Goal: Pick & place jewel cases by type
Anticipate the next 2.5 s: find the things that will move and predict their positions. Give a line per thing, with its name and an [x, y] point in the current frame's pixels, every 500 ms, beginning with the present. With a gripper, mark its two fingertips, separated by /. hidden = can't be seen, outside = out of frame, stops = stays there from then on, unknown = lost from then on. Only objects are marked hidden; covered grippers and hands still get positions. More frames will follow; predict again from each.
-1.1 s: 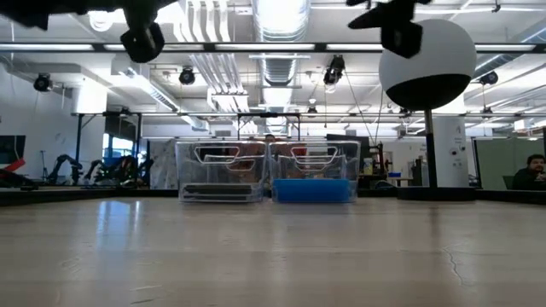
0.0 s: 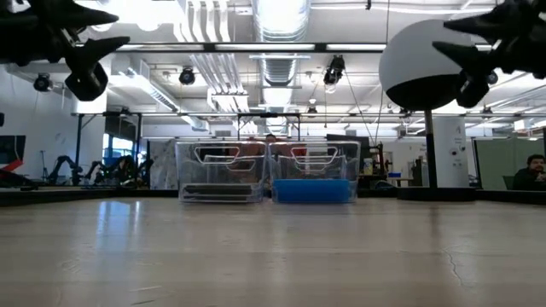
robot's left gripper: [123, 39]/[115, 21] [130, 65]/[124, 50] [132, 86]/[127, 72] stops
robot's right gripper: [442, 24]/[433, 39] [437, 69]/[431, 83] stops

